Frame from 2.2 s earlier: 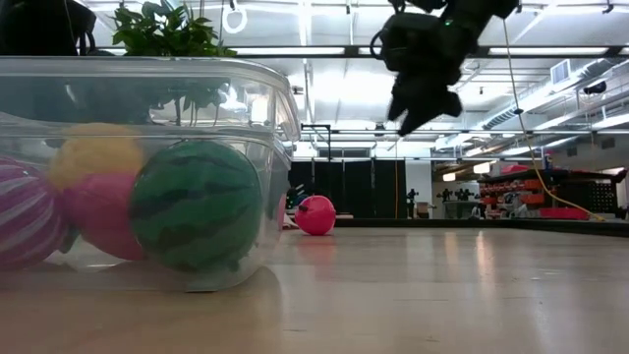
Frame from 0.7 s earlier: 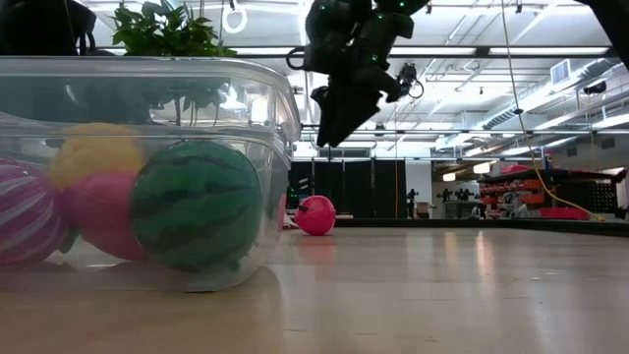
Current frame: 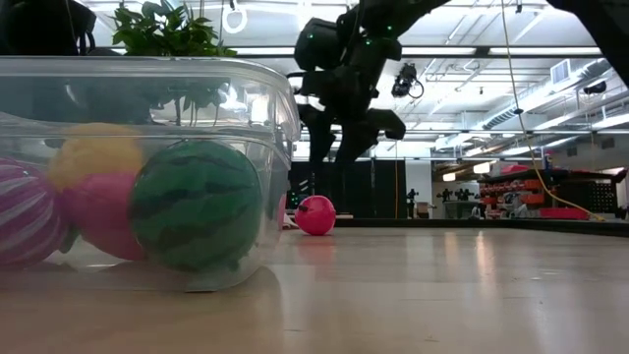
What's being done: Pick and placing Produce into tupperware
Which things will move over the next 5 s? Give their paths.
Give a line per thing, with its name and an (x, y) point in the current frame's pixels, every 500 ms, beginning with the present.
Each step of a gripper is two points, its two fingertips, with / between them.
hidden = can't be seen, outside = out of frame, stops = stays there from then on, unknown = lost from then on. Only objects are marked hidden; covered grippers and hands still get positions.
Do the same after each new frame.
pink-red toy pomegranate: (316, 215) (316, 215) (323, 215) (330, 215) (332, 212) (327, 202) (322, 193) (306, 155) (320, 134) (346, 114) (389, 80)
robot's right gripper: (331, 175)/(311, 169) (326, 176)/(297, 165) (334, 211)/(299, 201) (337, 223)/(304, 213) (344, 224)/(313, 216) (340, 222)/(314, 216) (342, 216)/(317, 210) (311, 160)/(292, 154) (323, 136)/(302, 136) (353, 117)/(327, 126) (403, 77)/(372, 105)

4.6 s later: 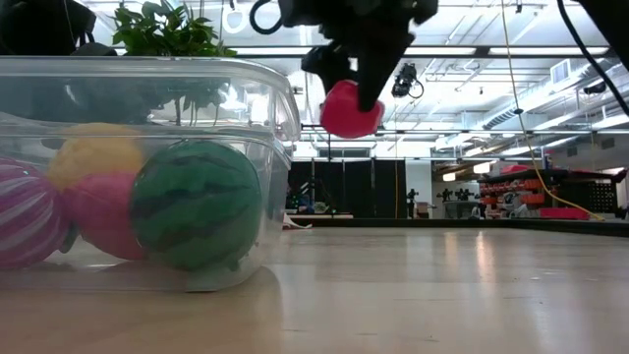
pink-red toy pomegranate: (352, 109) (398, 73) (479, 2) (270, 1) hidden hidden hidden (141, 2) (101, 92) (85, 130) (85, 130)
robot's left gripper: (192, 172)/(192, 167) (194, 169)/(193, 164) (202, 145)/(201, 139) (201, 147)/(201, 141) (201, 147)/(199, 141) (190, 146)/(188, 139) (190, 147)/(188, 139) (190, 146)/(188, 139) (190, 146)/(188, 139) (190, 146)/(188, 139) (208, 70)/(205, 64)
robot's right gripper: (361, 112)/(335, 123) (412, 68)/(382, 99) outside/(441, 40) outside/(281, 6) outside outside outside/(160, 14) outside/(166, 24) outside/(177, 45) outside/(181, 41) outside

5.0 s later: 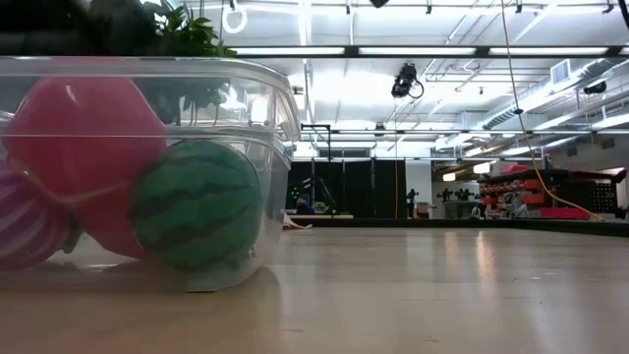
robot's left gripper: (208, 70)/(205, 64) outside outside outside (113, 13)/(112, 12) (154, 49)/(154, 48) (158, 26)/(158, 26) outside outside (142, 20)/(142, 20) (142, 71)/(141, 71)
robot's right gripper: outside outside (289, 3)/(290, 3) (288, 9)/(289, 10) (288, 14)/(288, 14) (287, 18)/(287, 19) (287, 19)/(288, 19) stops

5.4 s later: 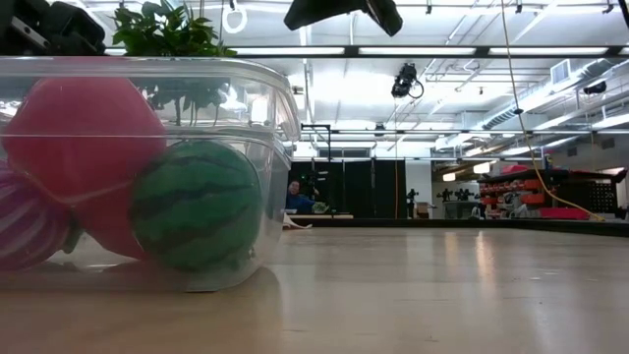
robot's right gripper: (290, 26)/(290, 26) outside outside outside outside (504, 23)/(504, 23) (500, 48)/(500, 48) (494, 82)/(494, 82) (492, 85)/(491, 85) (489, 92)/(489, 92) (489, 92)/(488, 93)

